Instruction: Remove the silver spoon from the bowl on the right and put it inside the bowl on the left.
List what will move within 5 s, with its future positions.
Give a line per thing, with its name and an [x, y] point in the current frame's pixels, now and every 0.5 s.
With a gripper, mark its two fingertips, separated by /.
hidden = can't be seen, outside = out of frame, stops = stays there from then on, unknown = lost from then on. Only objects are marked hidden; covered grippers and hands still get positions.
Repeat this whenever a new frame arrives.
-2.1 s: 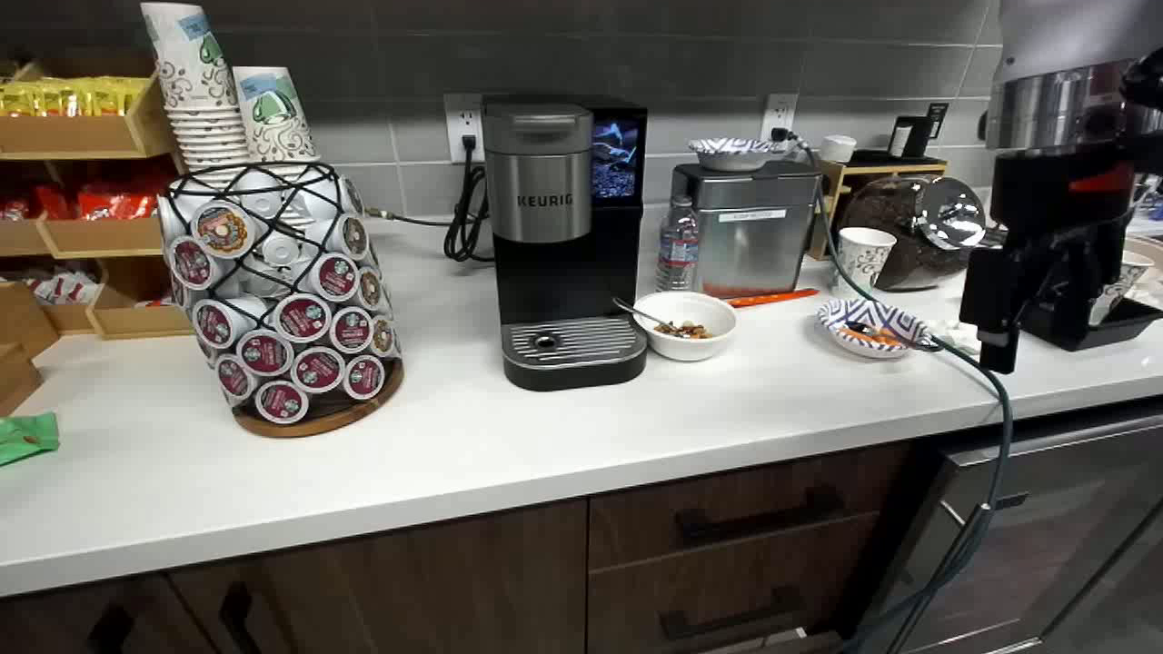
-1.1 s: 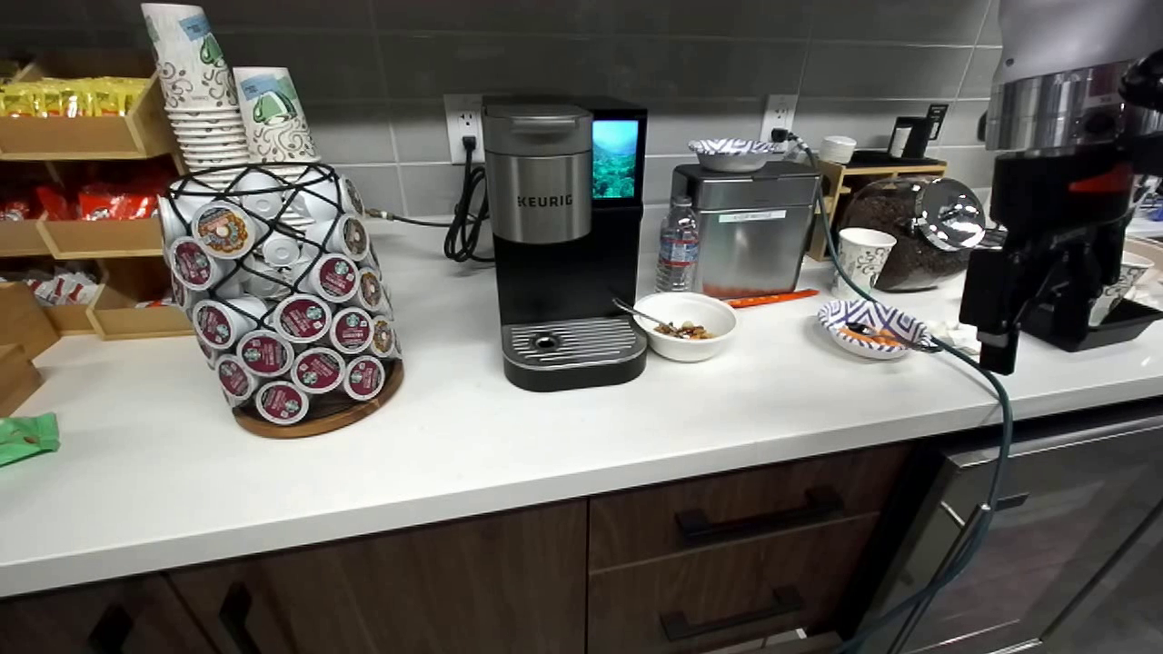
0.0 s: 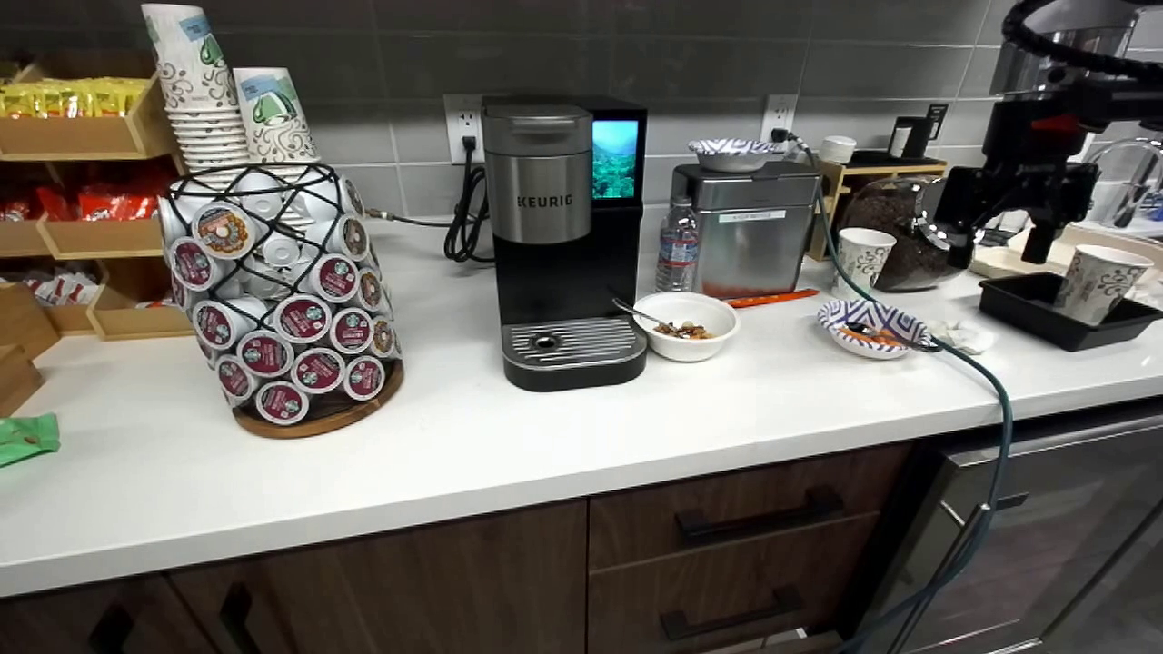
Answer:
silver spoon: [890, 338] [890, 338] [890, 338] [890, 338] [890, 338] [890, 338] [890, 338] [890, 338] [890, 337] [890, 324] [886, 313]
gripper: [1030, 262]/[960, 268] [986, 295]/[921, 301] [984, 297]/[922, 306] [969, 309]/[920, 324] [959, 304]/[910, 319] [936, 308]/[889, 322] [925, 329]/[893, 338] [916, 340]/[893, 345] [901, 346]/[896, 347] [892, 329]/[887, 331] [895, 316]/[890, 318]

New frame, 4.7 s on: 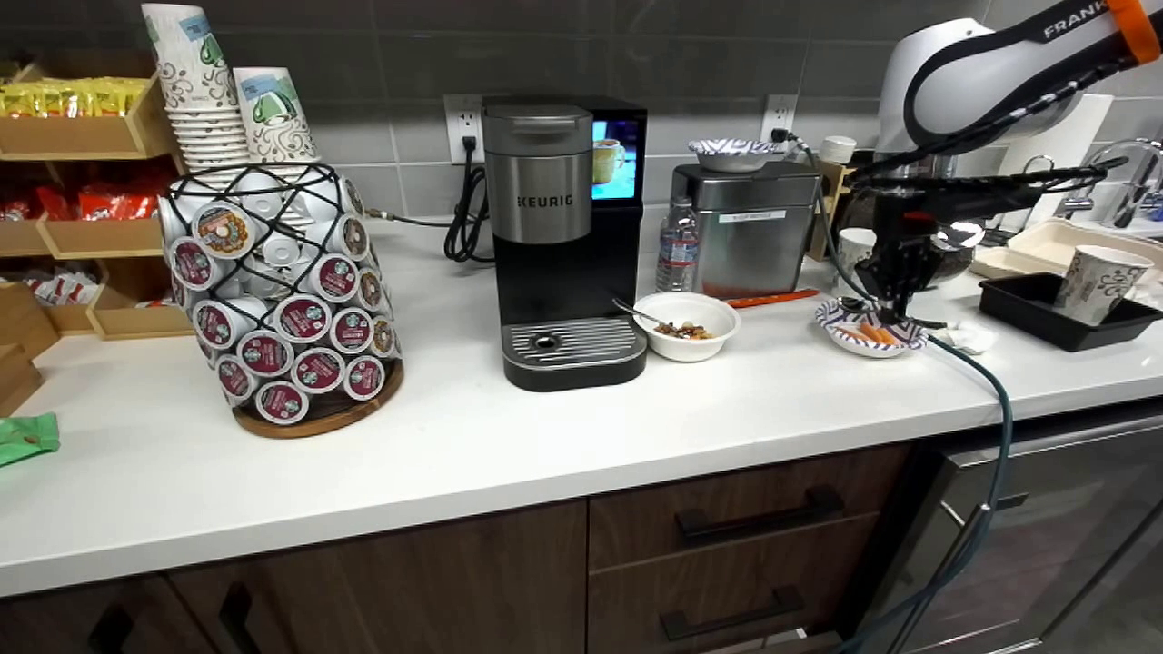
silver spoon: [890, 314] [882, 314] [858, 331] [826, 322] [794, 312] [761, 306] [737, 307] [721, 312] [711, 320] stops
gripper: [896, 320]/[891, 322] [885, 320]/[881, 321] [866, 337]/[864, 339] [882, 329]/[880, 331] [797, 317]/[795, 319] [767, 312]/[765, 313] [746, 313]/[743, 315] [724, 318]/[721, 319] [728, 318]/[720, 322] [727, 297]/[703, 308] [725, 264]/[691, 271]

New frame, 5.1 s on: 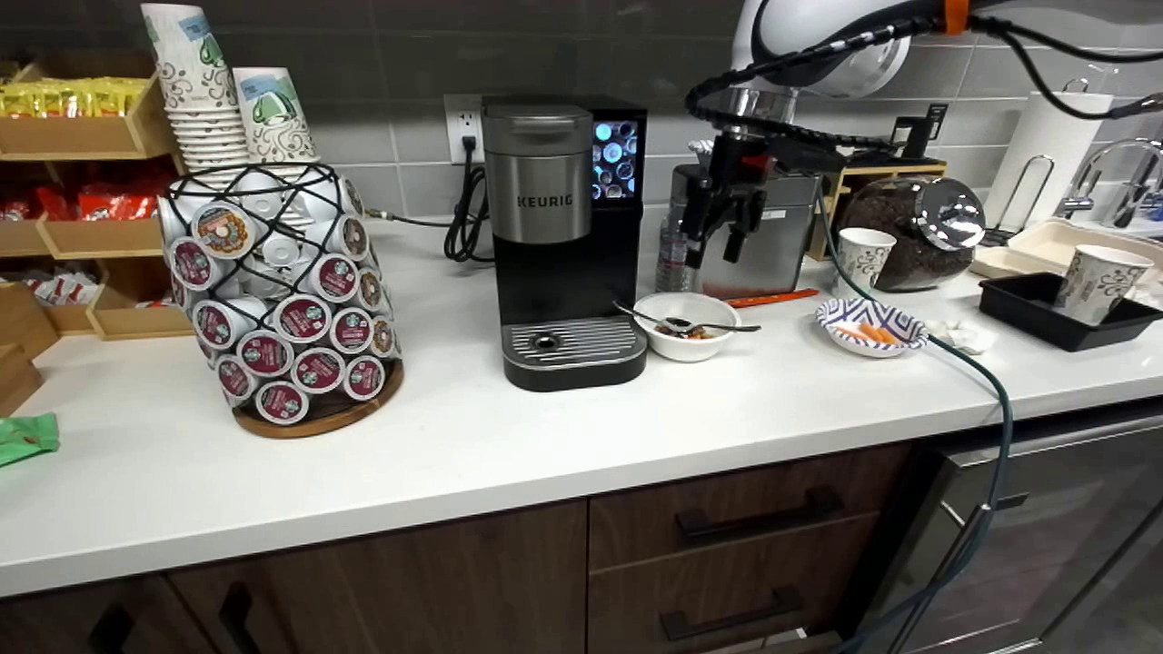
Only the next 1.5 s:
gripper: [732, 260]/[697, 267] [771, 226]/[750, 232] [821, 216]/[814, 223] [899, 232]/[874, 236]

